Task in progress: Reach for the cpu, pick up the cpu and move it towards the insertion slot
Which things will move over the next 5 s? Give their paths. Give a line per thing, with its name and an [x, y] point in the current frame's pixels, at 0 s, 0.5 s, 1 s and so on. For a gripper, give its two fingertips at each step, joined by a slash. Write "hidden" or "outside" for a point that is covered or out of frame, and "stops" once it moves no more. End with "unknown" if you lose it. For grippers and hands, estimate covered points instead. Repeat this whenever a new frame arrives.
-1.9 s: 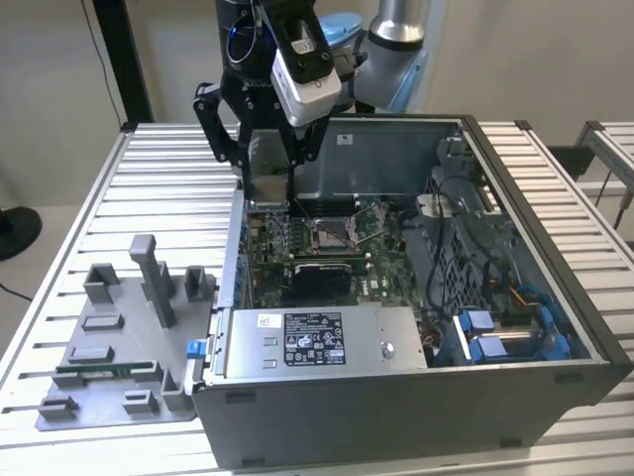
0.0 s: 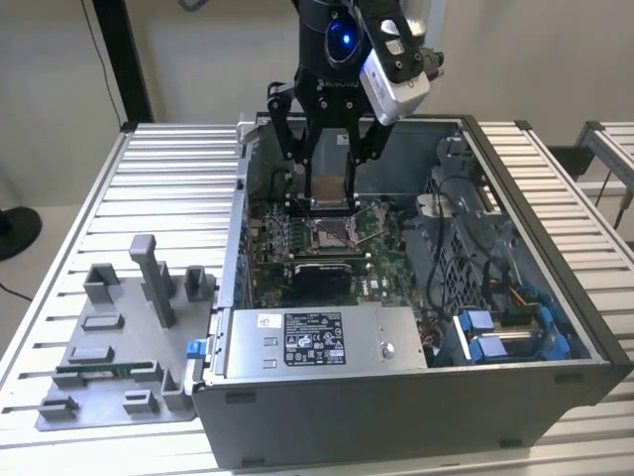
square CPU chip: [329, 188] [342, 187] [352, 186] [360, 185] [360, 185] [360, 185] [359, 185] [358, 180] [357, 176] [355, 171] [354, 166]
black two-finger gripper: [308, 196]/[350, 196] [321, 196]/[362, 195] [331, 195]/[372, 194] [339, 194]/[380, 194] [339, 194]/[380, 194] [339, 194]/[380, 194] [339, 193]/[380, 192] [338, 189]/[379, 188] [337, 184]/[377, 183] [336, 179]/[376, 179] [335, 174]/[374, 174]

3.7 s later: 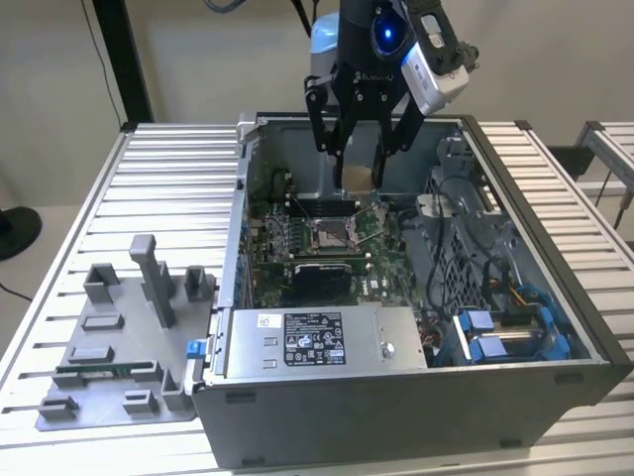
square CPU chip: [358, 178] [356, 174] [355, 169] [353, 165] [352, 160] [350, 155] [348, 150] [346, 146] [344, 143] [342, 141] [340, 140]
black two-finger gripper: [338, 187]/[378, 186] [337, 182]/[377, 181] [335, 177]/[375, 177] [334, 172]/[373, 172] [333, 166]/[371, 166] [331, 161]/[369, 161] [330, 156]/[366, 156] [328, 152]/[363, 152] [327, 149]/[361, 149] [325, 147]/[358, 147] [324, 145]/[356, 146]

